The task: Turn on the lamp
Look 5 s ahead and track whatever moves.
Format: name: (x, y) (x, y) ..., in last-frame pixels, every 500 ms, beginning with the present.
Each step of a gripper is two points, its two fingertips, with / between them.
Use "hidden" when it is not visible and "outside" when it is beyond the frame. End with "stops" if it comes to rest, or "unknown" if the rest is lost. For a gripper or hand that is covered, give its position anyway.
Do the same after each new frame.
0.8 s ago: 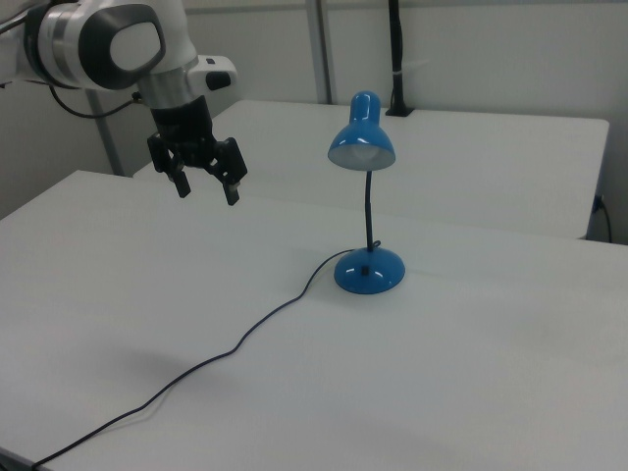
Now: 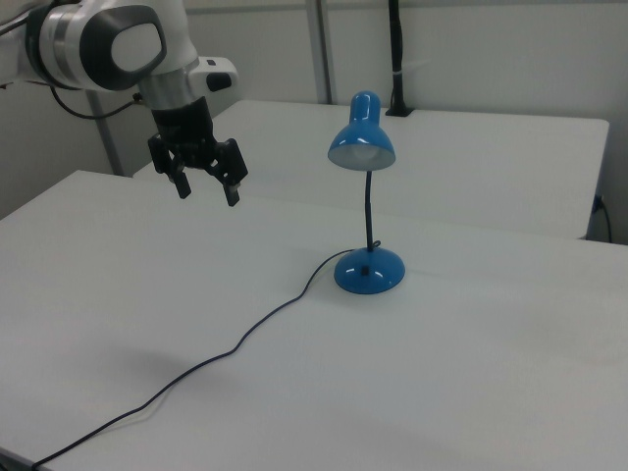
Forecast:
gripper: (235, 203)/(190, 196) (246, 206)/(193, 210) (286, 235)/(235, 243) (310, 260)/(306, 261) (341, 269)/(341, 269) (361, 256)/(361, 256) (362, 259)/(362, 259) (365, 262)/(365, 262) (366, 268)/(366, 268) stops

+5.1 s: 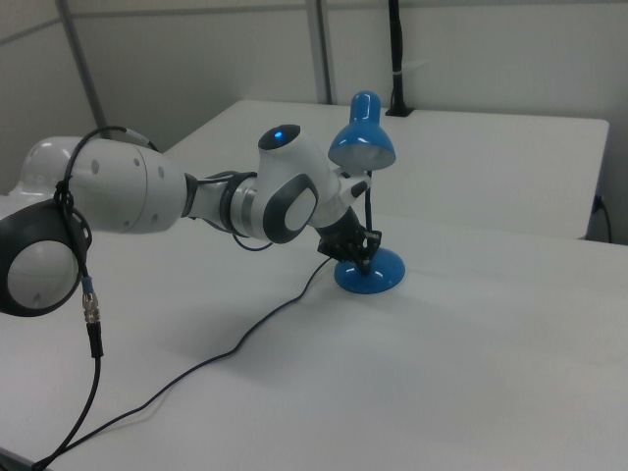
gripper: (369, 269)/(368, 269) (369, 269)/(369, 269) (369, 269)/(369, 269) (369, 270)/(369, 270) (369, 270)/(369, 270) (369, 270)/(369, 270) (369, 270)/(369, 270) (370, 269)/(369, 269) (358, 278)/(358, 278) (325, 269)/(324, 269) (265, 218)/(224, 215)

